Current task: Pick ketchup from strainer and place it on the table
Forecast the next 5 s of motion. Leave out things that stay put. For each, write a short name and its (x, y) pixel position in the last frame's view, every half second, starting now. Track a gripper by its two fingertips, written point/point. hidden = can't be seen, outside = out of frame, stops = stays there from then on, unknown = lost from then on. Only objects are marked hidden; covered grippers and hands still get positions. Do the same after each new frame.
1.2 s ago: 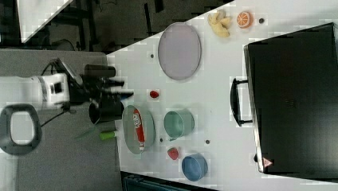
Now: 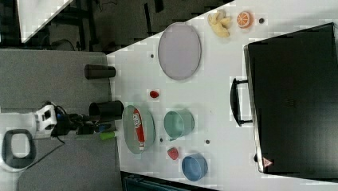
red ketchup bottle: (139, 128) (139, 128) (139, 128) (139, 128) (139, 129) (138, 131) (120, 136) (110, 132) (111, 118) (141, 108) (176, 98)
black robot gripper: (111, 126)/(100, 118) (113, 131)/(101, 127) (121, 133)/(110, 132) (136, 130)/(129, 128) (141, 129)/(135, 128) (141, 129)/(135, 128) (124, 134)/(118, 133) (114, 130)/(108, 129) (116, 115)/(110, 114) (147, 105)/(140, 104) (183, 96)/(177, 95)

